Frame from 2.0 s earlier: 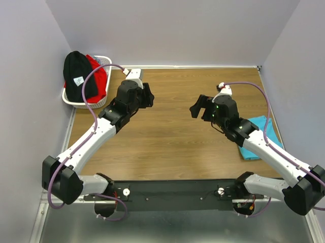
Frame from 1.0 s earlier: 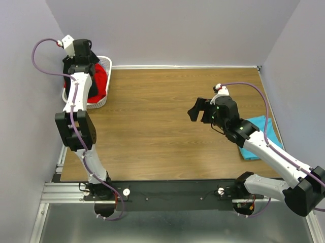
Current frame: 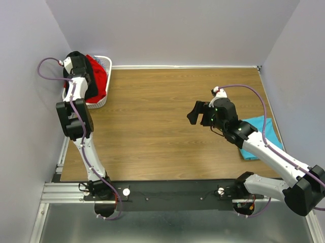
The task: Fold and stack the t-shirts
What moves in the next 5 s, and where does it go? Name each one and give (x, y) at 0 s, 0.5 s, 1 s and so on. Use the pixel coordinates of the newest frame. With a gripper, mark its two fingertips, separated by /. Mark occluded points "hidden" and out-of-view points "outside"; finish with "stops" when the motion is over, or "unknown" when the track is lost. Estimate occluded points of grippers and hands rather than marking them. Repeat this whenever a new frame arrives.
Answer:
black t-shirt: (80, 77) (85, 75) (104, 67) (142, 77) (155, 111) (155, 111) (155, 111) (156, 111) (165, 113) (184, 126) (184, 126)
robot's left gripper: (82, 86)/(84, 84) (79, 74)/(79, 74) (80, 33)/(80, 33) (152, 54)/(152, 54) (159, 82)/(165, 81) (133, 102)/(137, 101) (125, 98)/(129, 96) (126, 100)/(130, 98) (129, 101)/(133, 99) (136, 103)/(142, 101) (140, 103)/(145, 101)
robot's right gripper: (188, 115)/(203, 115) (187, 116)/(202, 116) (185, 108)/(200, 108) (189, 101)/(205, 102) (185, 110)/(200, 110) (158, 122)/(172, 119) (148, 124)/(160, 120) (158, 121)/(158, 121) (197, 96)/(197, 96) (227, 97)/(227, 97) (218, 96)/(218, 96)

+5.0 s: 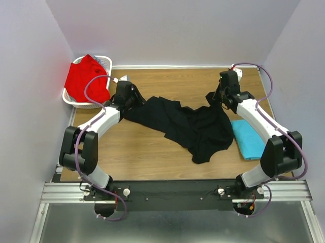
black t-shirt: (184, 126) (184, 117) (184, 117) (185, 117) (185, 117) (184, 118) (188, 120) (199, 119) (199, 113) (197, 112) (196, 112)
robot's left gripper: (140, 103)/(145, 101) (158, 88)/(164, 86) (157, 101)/(163, 100) (162, 101)/(162, 101) (154, 128)/(154, 128) (160, 121)/(165, 120) (145, 122)/(151, 119) (146, 136)/(146, 136) (146, 122)/(146, 122) (150, 121)/(153, 120) (149, 124)/(153, 123)
robot's right gripper: (218, 96)/(218, 96) (223, 89)/(223, 89) (222, 90)/(222, 90) (218, 93)/(218, 93) (219, 81)/(219, 81) (217, 94)/(217, 94) (229, 99)/(229, 99) (239, 83)/(239, 83) (227, 74)/(227, 74) (225, 77)/(225, 77) (225, 78)/(225, 78)

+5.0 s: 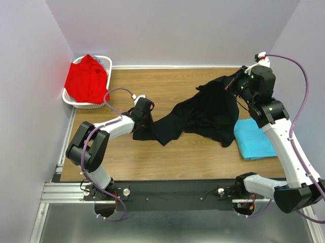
black t-shirt: (196, 112) (196, 112) (193, 111) (188, 109) (173, 101) (174, 91) (166, 38) (168, 66) (169, 98) stops
robot's left gripper: (149, 124)/(153, 123) (149, 125)/(152, 124) (154, 126)/(154, 126) (146, 100)/(146, 100) (96, 71)/(96, 71) (113, 49)/(113, 49) outside (107, 59)/(107, 59) (113, 115)/(113, 115) (108, 124)/(108, 124) (106, 111)/(106, 111)
robot's right gripper: (225, 78)/(225, 78) (224, 79)/(224, 79) (224, 79)/(224, 79) (225, 77)/(225, 77) (254, 68)/(254, 68) (222, 47)/(222, 47) (233, 3)/(233, 3) (223, 73)/(223, 73) (217, 132)/(217, 132) (217, 127)/(217, 127) (217, 112)/(217, 112)

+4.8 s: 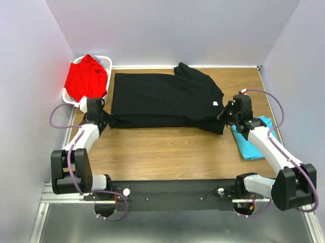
black t-shirt: (169, 100) (169, 100) (170, 103) (169, 106) (169, 108) stops
robot's left gripper: (108, 117)/(108, 117) (102, 117)/(102, 117) (99, 126)/(104, 120) (110, 137)/(114, 134) (118, 134)/(121, 131) (129, 126)/(132, 124) (123, 136)/(124, 135) (121, 143)/(122, 142) (116, 139)/(117, 138) (114, 147)/(121, 142) (117, 150)/(123, 147)
robot's right gripper: (217, 115)/(217, 115) (219, 113)/(219, 113) (224, 121)/(224, 121) (223, 121)/(223, 121) (222, 122)/(222, 122) (222, 122)/(222, 122) (221, 122)/(221, 122) (220, 123)/(220, 123) (220, 123)/(220, 123) (219, 119)/(219, 119) (218, 118)/(218, 118)

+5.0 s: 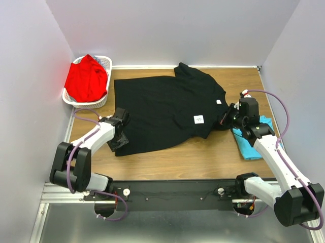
black t-shirt: (168, 109) (168, 108) (169, 106) (169, 103) (171, 100) stops
robot's left gripper: (117, 150)/(123, 147) (123, 147)/(123, 147) (122, 135)/(122, 135) (122, 132)/(122, 132) (128, 120)/(128, 120) (124, 117)/(124, 117) (119, 117)/(121, 115) (111, 121)/(118, 114) (118, 132)/(123, 127) (119, 130)/(123, 126) (117, 126)/(117, 126)
robot's right gripper: (218, 118)/(218, 118) (217, 119)/(217, 119) (218, 114)/(218, 114) (218, 100)/(218, 100) (212, 94)/(212, 94) (211, 94)/(211, 94) (214, 92)/(214, 92) (209, 92)/(217, 95) (212, 109)/(220, 112) (215, 112)/(223, 115) (217, 116)/(225, 120)

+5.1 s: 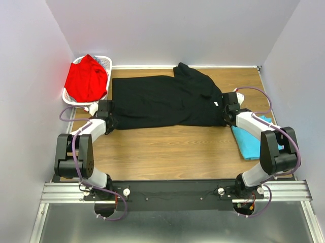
black t-shirt: (169, 99) (169, 99) (169, 99) (169, 100) (170, 105) (170, 107) stops
robot's left gripper: (115, 125)/(115, 125) (113, 125)/(113, 125) (113, 125)/(113, 125) (112, 126)/(112, 126) (111, 136)/(112, 135) (106, 124)/(109, 121) (115, 125)/(117, 124) (116, 132)/(117, 131) (116, 131)/(117, 130) (116, 133)/(117, 132) (116, 136)/(117, 134)
robot's right gripper: (217, 116)/(225, 120) (217, 123)/(225, 127) (221, 124)/(223, 125) (227, 117)/(227, 117) (230, 122)/(232, 123) (219, 118)/(227, 121) (211, 107)/(218, 109) (208, 106)/(213, 107) (210, 104)/(210, 104) (214, 98)/(214, 98) (216, 99)/(216, 99)

